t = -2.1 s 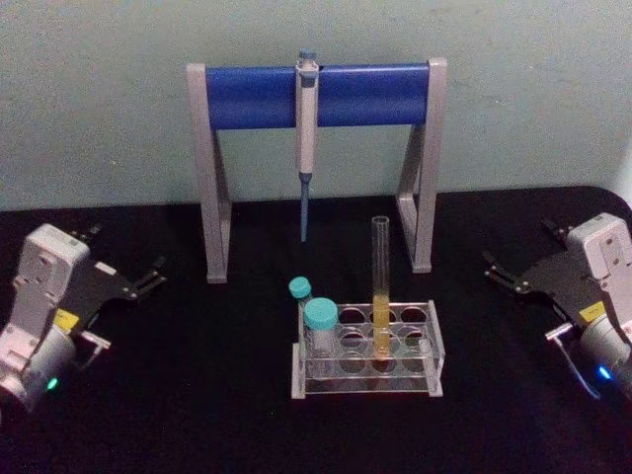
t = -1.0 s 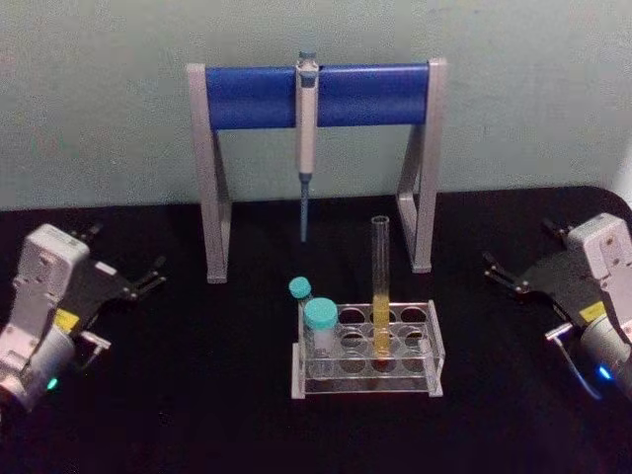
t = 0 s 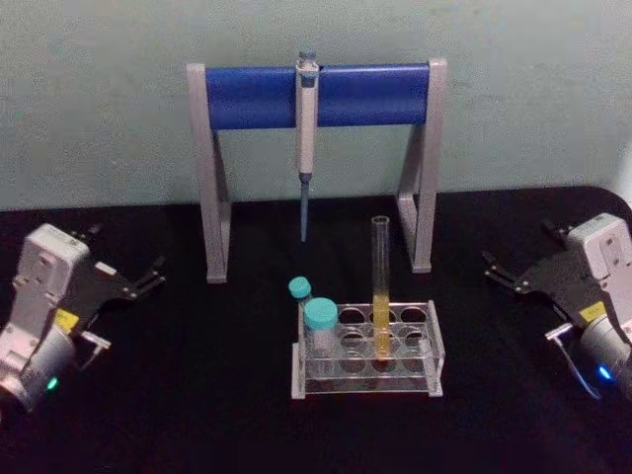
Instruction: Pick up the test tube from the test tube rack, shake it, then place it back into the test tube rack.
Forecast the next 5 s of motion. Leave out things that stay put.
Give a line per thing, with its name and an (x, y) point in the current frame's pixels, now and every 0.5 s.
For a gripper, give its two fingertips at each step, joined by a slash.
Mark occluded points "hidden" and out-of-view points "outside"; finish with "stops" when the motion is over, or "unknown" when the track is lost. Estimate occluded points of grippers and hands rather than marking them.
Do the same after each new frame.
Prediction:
robot's right gripper: (491, 253)/(546, 222) (491, 253)/(546, 222) (491, 253)/(546, 222) (491, 253)/(546, 222) (491, 253)/(546, 222) (488, 255)/(543, 223) (448, 266)/(501, 234) (401, 287)/(448, 252) (370, 286)/(414, 252) (354, 274)/(397, 242) (348, 271)/(390, 240)

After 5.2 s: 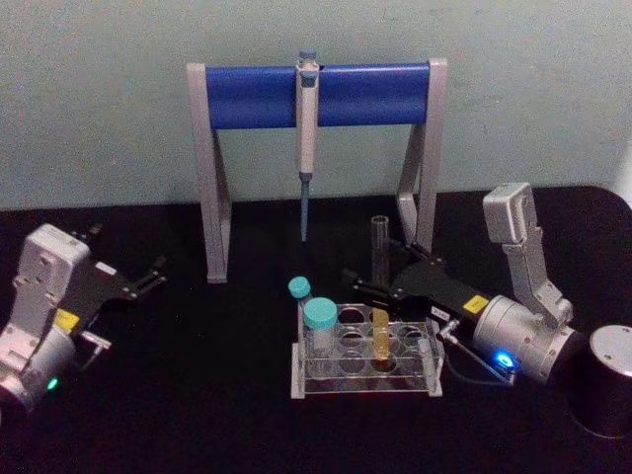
glass test tube with yellow liquid: (381, 289) (380, 289) (381, 289) (381, 288) (383, 287) (382, 275) (389, 244) (387, 224) (386, 205) (402, 216) (389, 229)
robot's right gripper: (348, 271)/(390, 241) (354, 266)/(384, 244) (366, 259)/(376, 251) (366, 259)/(376, 252) (366, 260)/(376, 252) (367, 246)/(377, 237) (374, 215)/(385, 206) (369, 181)/(380, 172) (363, 172)/(375, 163) (398, 182)/(410, 173) (375, 210)/(386, 199)

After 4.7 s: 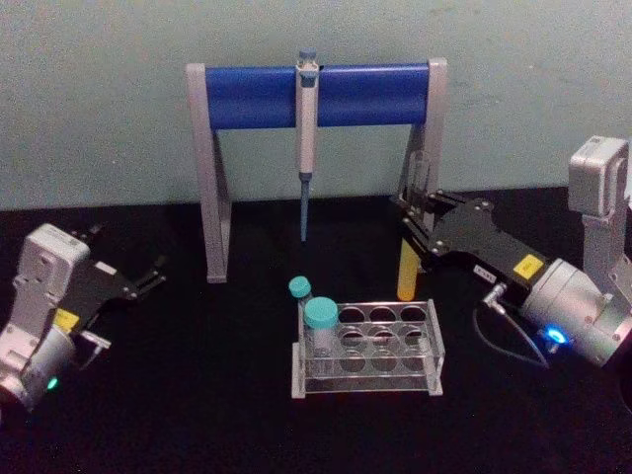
glass test tube with yellow liquid: (413, 226) (368, 231) (378, 193) (406, 195) (412, 229) (394, 231) (378, 211) (382, 203) (383, 203) (411, 202) (412, 233)
robot's right gripper: (398, 197)/(410, 187) (354, 202)/(364, 192) (366, 162)/(378, 155) (395, 162)/(408, 155) (403, 199)/(415, 190) (362, 210)/(373, 201) (355, 182)/(366, 173) (368, 175)/(380, 167) (370, 174)/(381, 166) (398, 174)/(410, 165) (408, 205)/(420, 196)

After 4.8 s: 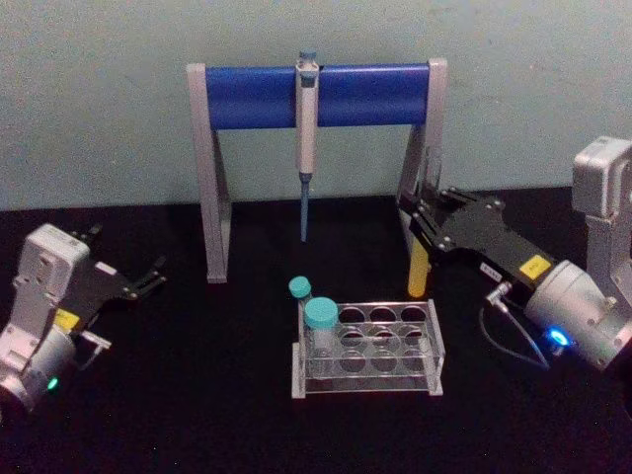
glass test tube with yellow liquid: (425, 221) (392, 251) (367, 229) (381, 211) (395, 207) (397, 206) (395, 209) (391, 232) (389, 246) (388, 253) (387, 260)
robot's right gripper: (410, 193)/(423, 184) (378, 218)/(390, 208) (347, 203)/(358, 193) (366, 179)/(377, 171) (383, 177)/(395, 168) (384, 177)/(396, 168) (381, 180)/(393, 171) (377, 204)/(388, 195) (375, 218)/(387, 209) (375, 221)/(387, 212) (374, 227)/(385, 219)

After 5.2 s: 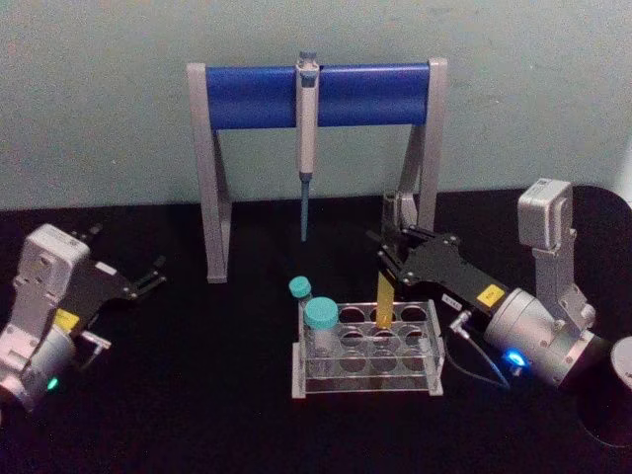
glass test tube with yellow liquid: (387, 263) (386, 273) (384, 287) (381, 289) stops
robot's right gripper: (374, 232)/(385, 223) (373, 244)/(384, 236) (370, 258)/(381, 250) (368, 264)/(379, 256) (366, 266)/(377, 258) (360, 269)/(381, 254) (350, 277)/(391, 246) (353, 281)/(397, 246) (409, 287)/(459, 254) (445, 286)/(501, 264) (454, 298)/(510, 282)

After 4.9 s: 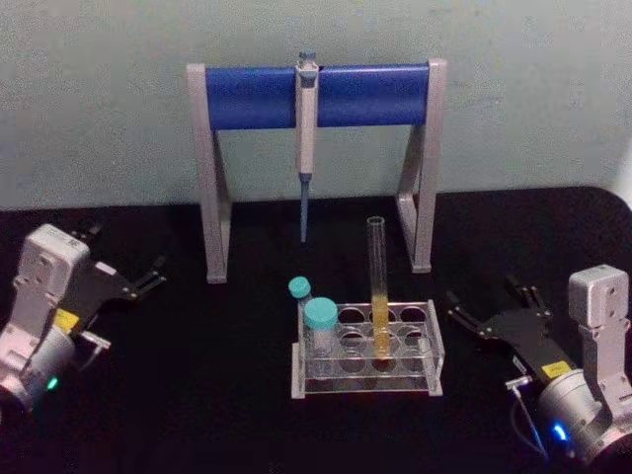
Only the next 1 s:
robot's right gripper: (454, 294)/(511, 278) (447, 310)/(502, 294) (447, 310)/(502, 294)

